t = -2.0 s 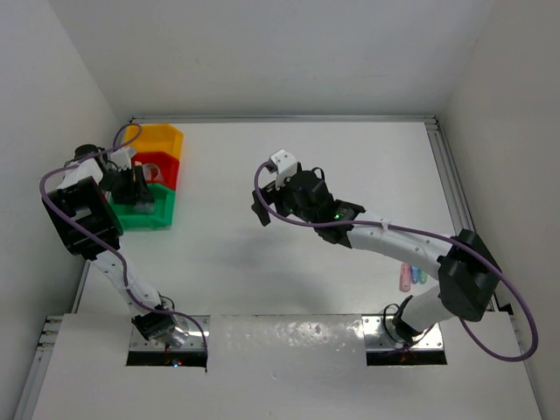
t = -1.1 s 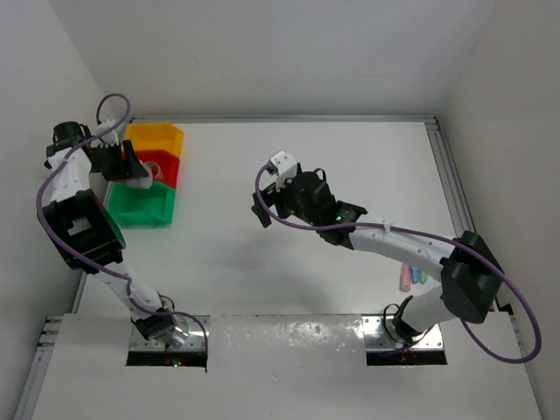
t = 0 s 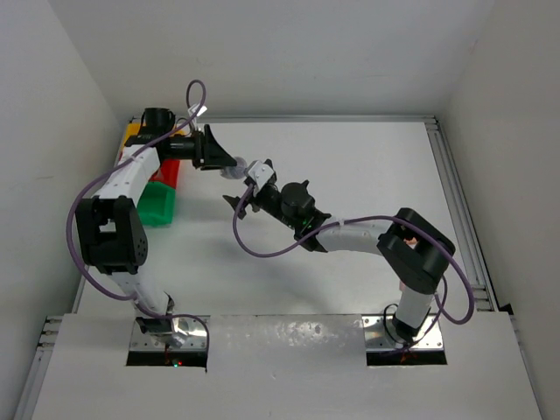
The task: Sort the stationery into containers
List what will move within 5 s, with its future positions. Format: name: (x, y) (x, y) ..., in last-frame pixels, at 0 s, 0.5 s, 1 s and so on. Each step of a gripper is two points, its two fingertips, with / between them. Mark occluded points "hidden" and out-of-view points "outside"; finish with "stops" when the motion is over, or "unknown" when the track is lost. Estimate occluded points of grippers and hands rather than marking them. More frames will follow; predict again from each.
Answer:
small clear round tub: (234, 168) (234, 165) (238, 165) (239, 165) (240, 168) (247, 182) hidden (261, 221) (261, 221) hidden hidden
robot's left gripper: (230, 165)/(235, 162) (231, 163)/(236, 160) (235, 163)/(241, 159) (236, 163)/(241, 158) (238, 165)/(243, 161) (234, 170)/(248, 163) (194, 154)/(220, 153) (194, 160)/(220, 163) (251, 193)/(267, 214) (254, 204)/(270, 225) (257, 210)/(270, 225)
robot's right gripper: (227, 192)/(247, 169) (232, 186)/(254, 166) (233, 181)/(256, 162) (230, 178)/(252, 160) (235, 171)/(249, 161) (238, 178)/(251, 169) (254, 213)/(267, 204) (254, 224)/(276, 208) (310, 209)/(339, 196) (339, 224)/(369, 218) (343, 226)/(374, 220)

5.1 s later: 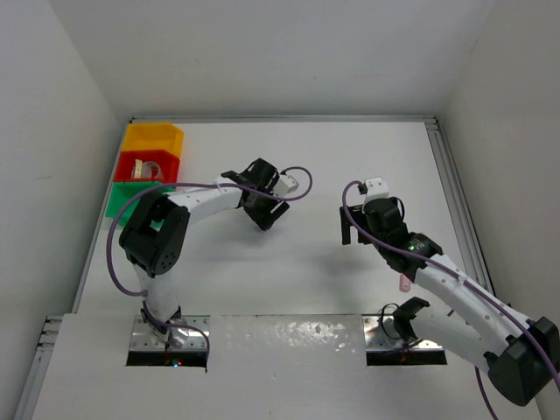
small clear round tub: hidden (247, 199) (133, 170) (139, 187) (144, 201) stops
orange highlighter: hidden hidden hidden (411, 241) (411, 241) (411, 241) hidden (411, 241) (411, 241) (411, 241) (393, 226)
robot's left gripper: (258, 212)/(269, 225) (240, 192)/(251, 201) (119, 164)/(138, 164) (130, 187)/(147, 187) (137, 204)/(152, 204) (138, 204)/(154, 203) (125, 186)/(149, 184) (119, 133)/(145, 131) (126, 147)/(152, 144) (128, 155)/(153, 152) (123, 156)/(147, 152)
robot's right gripper: (345, 225)/(376, 220) (345, 223)/(376, 217) (339, 220)/(369, 214) (340, 222)/(370, 216) (340, 220)/(371, 215) (342, 222)/(372, 217) (344, 220)/(375, 216) (393, 221)/(418, 234) (415, 235)/(431, 252) (412, 231)/(424, 242) (412, 235)/(420, 242)

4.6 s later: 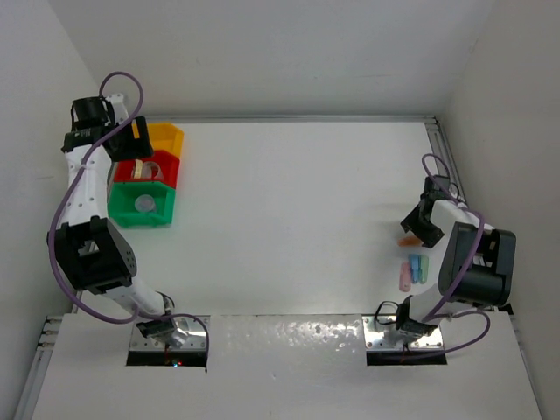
orange highlighter: (411, 241) (390, 224) (368, 206) (311, 187) (261, 174) (257, 179) hidden (156, 116) (157, 121) hidden hidden
robot's left gripper: (126, 155)/(151, 152) (122, 155)/(147, 152) (148, 142)/(169, 142) (228, 147)/(244, 155) (243, 169)/(257, 175) (250, 171)/(257, 174) (249, 170)/(251, 171) (151, 108)/(153, 107) (152, 117)/(154, 116) (151, 136)/(154, 135) (138, 136)/(159, 129)
robot's right gripper: (410, 232)/(423, 244) (415, 235)/(419, 237) (374, 200)/(378, 201) (270, 182)/(273, 179) (258, 176)/(261, 174) (254, 179)/(257, 176) (247, 185)/(266, 170) (271, 196)/(295, 182) (281, 204)/(305, 192) (282, 205)/(306, 193) (318, 202)/(344, 200)

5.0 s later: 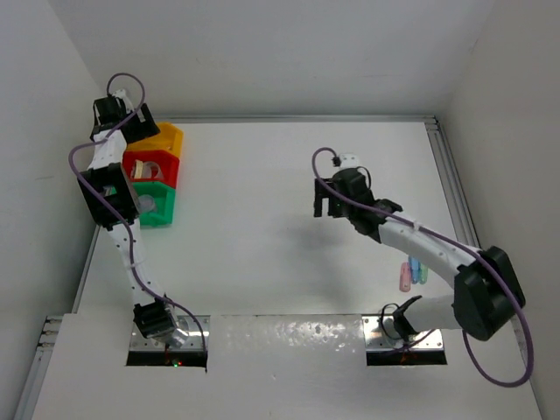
pink highlighter: (405, 277) (405, 277) (404, 277) (402, 275) (401, 273) hidden (250, 175) (243, 170) (244, 167) (239, 162) (161, 123)
robot's left gripper: (138, 136)/(159, 129) (133, 106)/(156, 100) (142, 133)/(164, 127) (137, 131)/(158, 125) (134, 125)/(155, 119) (209, 136)/(223, 138) (240, 158)/(252, 161) (246, 161)/(249, 162) (245, 163)/(248, 164) (239, 160)/(241, 160) (149, 119)/(150, 119)
robot's right gripper: (318, 202)/(344, 201) (394, 263)/(411, 273) (398, 273)/(413, 282) (400, 274)/(405, 277) (394, 270)/(399, 273) (318, 199)/(324, 197) (252, 180)/(257, 177) (245, 177)/(250, 173) (249, 173)/(254, 170) (240, 177)/(263, 164) (268, 190)/(294, 178)

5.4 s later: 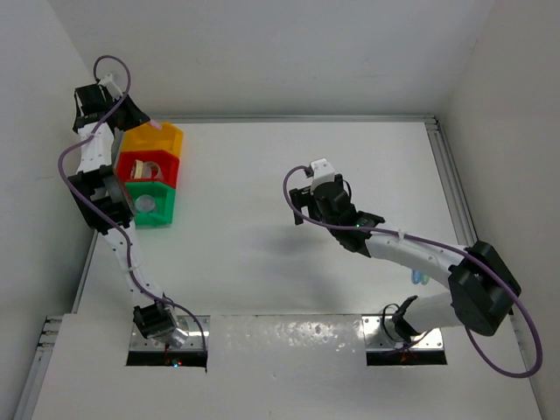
pink highlighter: (151, 123) (161, 144) (161, 144) (161, 144) (161, 144) (161, 144) (161, 144) (161, 144) (161, 144) (161, 144) hidden
blue highlighter: (417, 270) (417, 270) (417, 270) (416, 269) (413, 267) (405, 258) (397, 253) (396, 254) hidden hidden (247, 175)
green highlighter: (426, 270) (426, 270) (426, 270) (426, 270) hidden hidden hidden hidden hidden (396, 252) (396, 252)
robot's left gripper: (145, 119)/(147, 118) (145, 137)/(155, 133) (131, 120)/(151, 113) (134, 113)/(156, 109) (138, 122)/(158, 117) (137, 120)/(156, 116) (135, 116)/(155, 112) (135, 114)/(155, 110) (137, 114)/(157, 110) (211, 131)/(221, 139) (237, 167)/(240, 176)
robot's right gripper: (296, 203)/(324, 194) (330, 202)/(361, 200) (400, 226)/(414, 234) (411, 253)/(432, 270) (414, 267)/(420, 272) (405, 260)/(407, 261) (395, 256)/(398, 257) (393, 255)/(399, 256) (392, 251)/(393, 251) (290, 183)/(291, 183) (244, 175)/(245, 174)

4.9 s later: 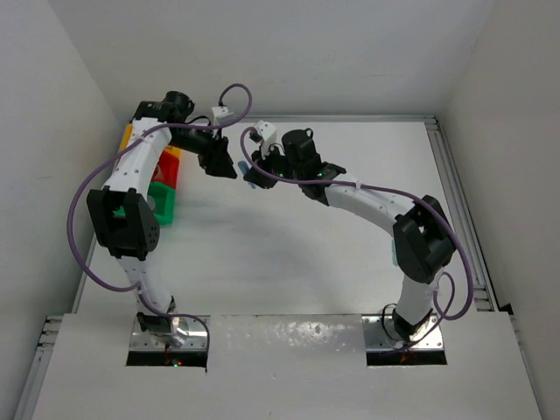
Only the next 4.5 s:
blue highlighter: (247, 174) (246, 176) (246, 177) (247, 177) (250, 181) (242, 171) (230, 156) (194, 138) (146, 120) (151, 141)
robot's left gripper: (234, 165)/(237, 175) (245, 171)/(247, 176) (244, 173)/(246, 177) (245, 170)/(246, 174) (246, 170)/(247, 172) (248, 171)/(248, 173) (238, 155)/(239, 157) (133, 115)/(135, 115) (138, 117)/(140, 117) (143, 139)/(150, 137)
robot's right gripper: (247, 174)/(248, 173) (243, 176)/(244, 175) (243, 178)/(244, 177) (244, 176)/(245, 175) (248, 182)/(249, 181) (249, 182)/(250, 181) (248, 189)/(266, 171) (278, 202)/(300, 187) (291, 219)/(314, 204) (301, 212)/(327, 198)

